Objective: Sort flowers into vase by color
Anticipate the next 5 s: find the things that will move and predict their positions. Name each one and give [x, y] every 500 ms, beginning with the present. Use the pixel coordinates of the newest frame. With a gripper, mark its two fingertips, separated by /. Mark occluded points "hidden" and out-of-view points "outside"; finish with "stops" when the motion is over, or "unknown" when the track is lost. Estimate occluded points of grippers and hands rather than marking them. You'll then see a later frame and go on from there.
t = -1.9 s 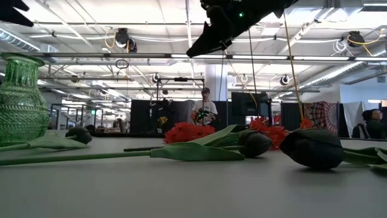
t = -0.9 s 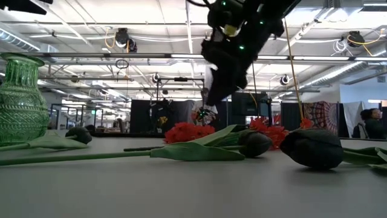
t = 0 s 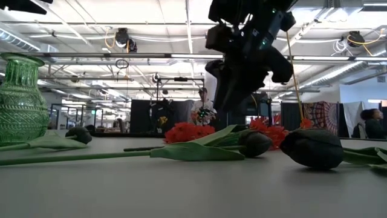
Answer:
red flower bunch with green stem: [245, 136] [245, 136] [245, 137] [235, 112] [224, 86] [210, 60] [206, 52] [210, 57] [208, 59] [205, 58] [203, 57]
robot's left gripper: [46, 12]/[52, 2] [47, 12]/[51, 2] [47, 12]/[51, 2] [47, 12]/[51, 2] [53, 5]/outside [77, 5]/[79, 6] [108, 26]/[103, 34] [123, 33]/[118, 43] [137, 27]/[134, 37] [150, 38]/[146, 47] [152, 41]/[149, 53]
robot's right gripper: [223, 112]/[216, 110] [227, 139]/[219, 135] [226, 149]/[221, 147] [223, 134]/[222, 134] [200, 91]/[200, 91] [178, 44]/[178, 44] [183, 46]/[183, 46] [186, 52]/[187, 52] [183, 53]/[183, 53] [179, 50]/[179, 50] [177, 48]/[177, 48]

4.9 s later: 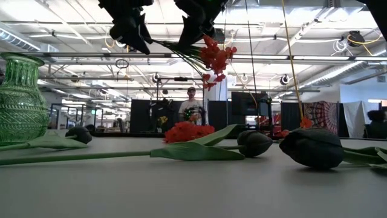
red flower bunch with green stem: [203, 57] [202, 56] [201, 55] [200, 54] [200, 52] [200, 51] [179, 60] [148, 28] [129, 5] hidden [22, 2]
robot's left gripper: [151, 42]/[148, 53] [156, 40]/[153, 49] [159, 38]/[156, 47] [159, 39]/[156, 45] [158, 41]/[157, 44] [155, 45]/[155, 45] [143, 50]/[143, 51] [114, 25]/[114, 25] outside outside outside
robot's right gripper: [178, 49]/[179, 49] [175, 45]/[175, 46] [175, 45]/[175, 45] [175, 46]/[175, 46] [175, 46]/[175, 46] [176, 45]/[177, 45] [164, 29]/[169, 31] [178, 3]/[182, 6] outside [226, 0]/[228, 8] outside/[201, 2]

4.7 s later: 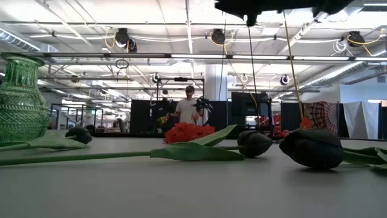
red flower bunch with green stem: hidden [22, 2] [28, 3] [41, 2] [50, 8] [59, 6] [69, 3] [76, 1] [81, 2] [90, 5] [135, 15]
robot's right gripper: outside/[213, 5] outside/[190, 8] outside outside outside outside outside outside outside outside outside

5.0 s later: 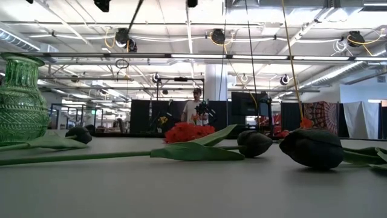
red flower bunch with green stem: [135, 15] [143, 19] [128, 17] [114, 17] [114, 20] [116, 21] [112, 21] [90, 19] [71, 18] [51, 19] [31, 14]
robot's right gripper: outside outside outside outside outside outside outside outside/[142, 0] outside outside outside

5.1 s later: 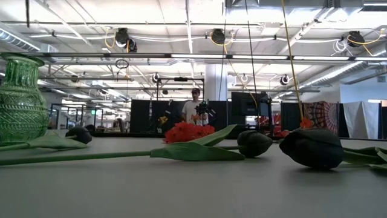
red flower bunch with green stem: [27, 13] hidden hidden [6, 8] hidden hidden [37, 12] [45, 18] [44, 19] [33, 13] [36, 13]

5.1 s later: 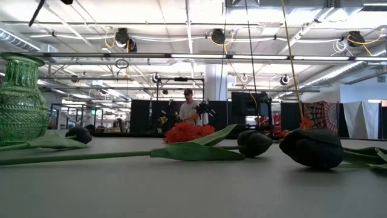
red flower bunch with green stem: [37, 13] [40, 16] [42, 20] [41, 25] [24, 23] [24, 24] [29, 57] [34, 90] [38, 119] [41, 131] [41, 131]

